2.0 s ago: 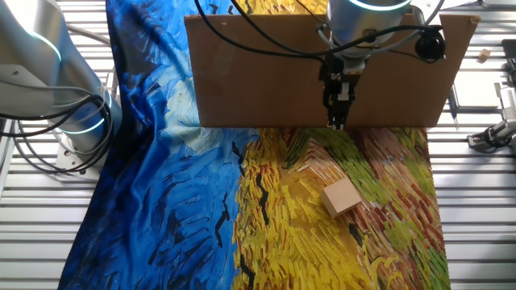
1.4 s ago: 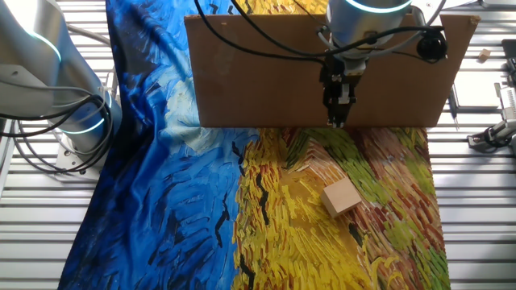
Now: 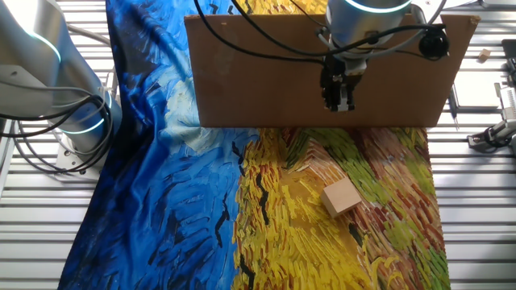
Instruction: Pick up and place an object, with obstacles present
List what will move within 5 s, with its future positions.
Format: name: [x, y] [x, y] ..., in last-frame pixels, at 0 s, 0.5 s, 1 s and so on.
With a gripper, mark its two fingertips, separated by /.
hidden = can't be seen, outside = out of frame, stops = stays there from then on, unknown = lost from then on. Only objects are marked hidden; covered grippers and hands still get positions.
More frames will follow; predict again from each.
gripper: [328, 105]/[328, 105] [328, 105]/[328, 105] [328, 105]/[328, 105] [328, 105]/[328, 105] [328, 105]/[328, 105] [328, 105]/[328, 105] [328, 105]/[328, 105] [335, 127]/[338, 132] [340, 142]/[350, 157] [340, 152]/[351, 168] [341, 152]/[352, 167]

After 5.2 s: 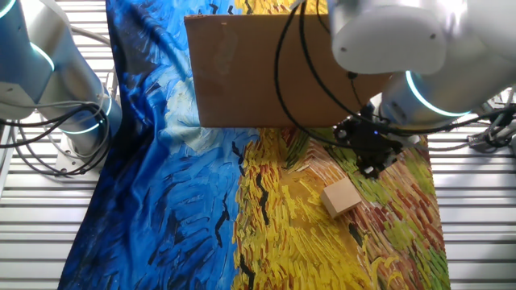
gripper: [338, 148]/[355, 170] [338, 143]/[357, 173] [333, 149]/[354, 180] [336, 175]/[358, 206] [336, 181]/[358, 212] [333, 184]/[353, 214] [331, 183]/[351, 213] [332, 184]/[352, 213] [333, 186]/[350, 212] [334, 189]/[349, 209] [335, 183]/[350, 204]

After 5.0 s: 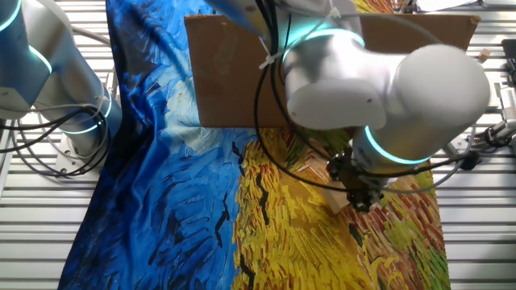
wooden cube: [342, 193] [340, 181] [338, 173] [336, 172] [336, 171] [336, 168] [334, 162] [330, 149] [325, 136] [321, 126] [319, 126]
gripper: [335, 183]/[350, 204] [334, 165]/[351, 187] [334, 156]/[352, 180] [332, 155]/[350, 179] [330, 156]/[351, 179] [331, 156]/[351, 179] [326, 136]/[346, 159] [310, 101]/[329, 125] [312, 108]/[332, 132] stops

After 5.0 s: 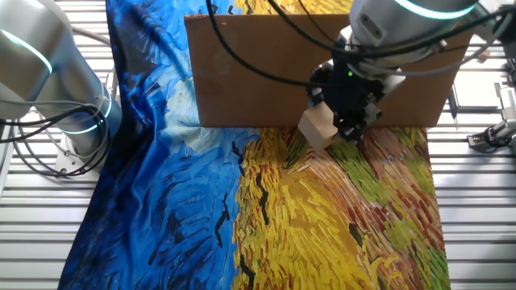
wooden cube: [319, 126] [318, 92] [316, 60] [312, 40] [310, 34] [310, 34] [310, 33] hidden hidden hidden hidden
gripper: [314, 109]/[334, 134] [315, 72]/[333, 96] [310, 39]/[325, 63] [304, 21]/[319, 44] [303, 20]/[319, 42] [301, 21]/[320, 42] [300, 11]/[318, 33] outside outside stops

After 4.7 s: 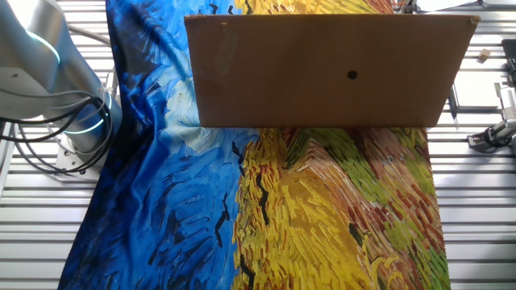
gripper: outside outside outside outside outside outside outside outside/[311, 1] outside/[306, 8] stops

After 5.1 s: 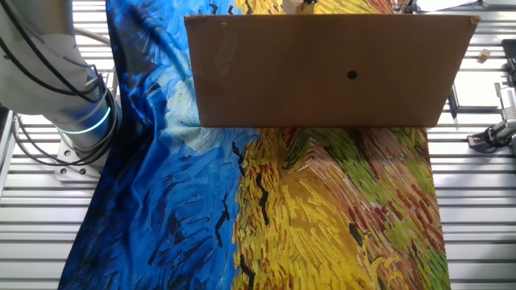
gripper: outside/[304, 11] outside/[304, 12] [294, 9]/[306, 21] [294, 13]/[306, 25] [294, 14]/[307, 26] [294, 13]/[307, 26] [294, 7]/[307, 21] outside/[304, 7] outside outside outside

